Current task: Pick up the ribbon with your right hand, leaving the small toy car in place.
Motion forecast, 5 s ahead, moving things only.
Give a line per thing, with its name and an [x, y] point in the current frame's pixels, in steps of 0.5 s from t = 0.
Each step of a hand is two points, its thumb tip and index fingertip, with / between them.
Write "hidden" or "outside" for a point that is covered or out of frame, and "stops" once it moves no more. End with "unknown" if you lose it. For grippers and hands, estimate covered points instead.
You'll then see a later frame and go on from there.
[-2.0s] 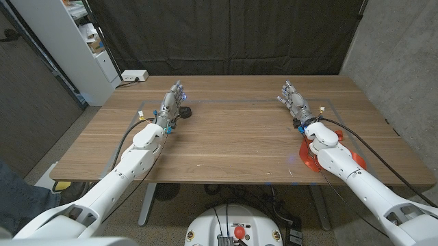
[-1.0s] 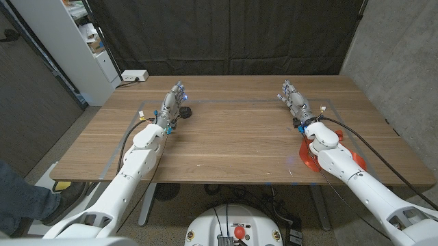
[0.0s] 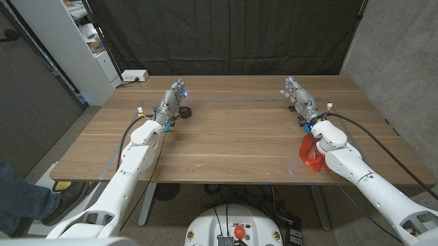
right robot hand: [281, 91]/[289, 77] [284, 89]/[291, 76] [289, 89]/[294, 76] [293, 89]/[297, 77] [298, 90]/[300, 77] [300, 89]/[302, 77] [302, 89]/[304, 77] [304, 91]/[307, 78] [306, 90]/[310, 79] [307, 87]/[312, 81] [308, 88]/[313, 81]

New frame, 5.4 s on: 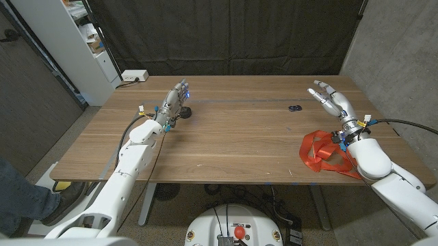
right robot hand: [309, 90]/[314, 81] [309, 90]/[315, 81] [308, 92]/[314, 83] [305, 97]/[311, 87] [304, 101]/[311, 91] [302, 105]/[309, 94] [302, 108]/[310, 96] [302, 111]/[310, 98] [305, 114]/[313, 100] [307, 118]/[315, 103] [308, 122]/[316, 106]

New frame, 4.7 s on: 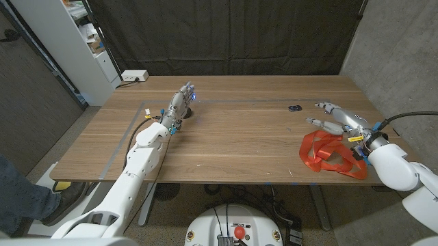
right robot hand: [307, 120]/[315, 105] [308, 123]/[316, 107] [308, 126]/[317, 110] [309, 130]/[318, 113] [309, 133]/[319, 117] [309, 137]/[320, 120] [309, 141]/[320, 123] [308, 146]/[318, 126] [307, 150]/[318, 127] [307, 152]/[319, 128] [306, 155]/[318, 132]

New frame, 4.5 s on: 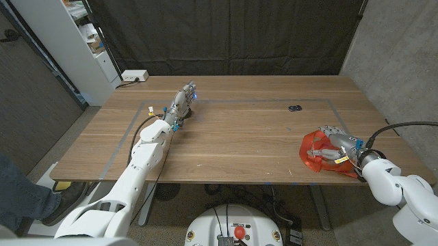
right robot hand: [307, 152]/[319, 128] [306, 155]/[318, 132] [305, 158]/[317, 136] [304, 160]/[316, 138] [305, 161]/[316, 141] [311, 161]/[318, 144] [317, 159]/[319, 146] [320, 156]/[318, 147] [322, 154]/[321, 145] [324, 153]/[322, 144] [327, 146]/[323, 139]

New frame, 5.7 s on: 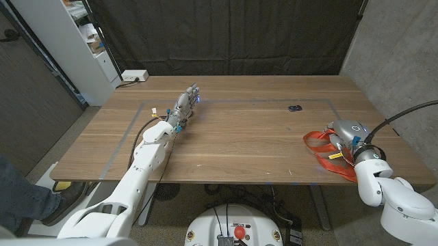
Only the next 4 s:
red ribbon: [331, 152] [333, 150] [334, 148] [333, 143] [331, 137] [330, 131] [326, 123] [322, 119] [320, 115]
right robot hand: [331, 135]/[324, 131] [333, 129]/[327, 125] [335, 122]/[328, 117] [336, 113]/[328, 109] [336, 105]/[327, 101] [337, 96]/[327, 93] [331, 89]/[320, 87] [328, 84]/[317, 82] [325, 80]/[314, 78]

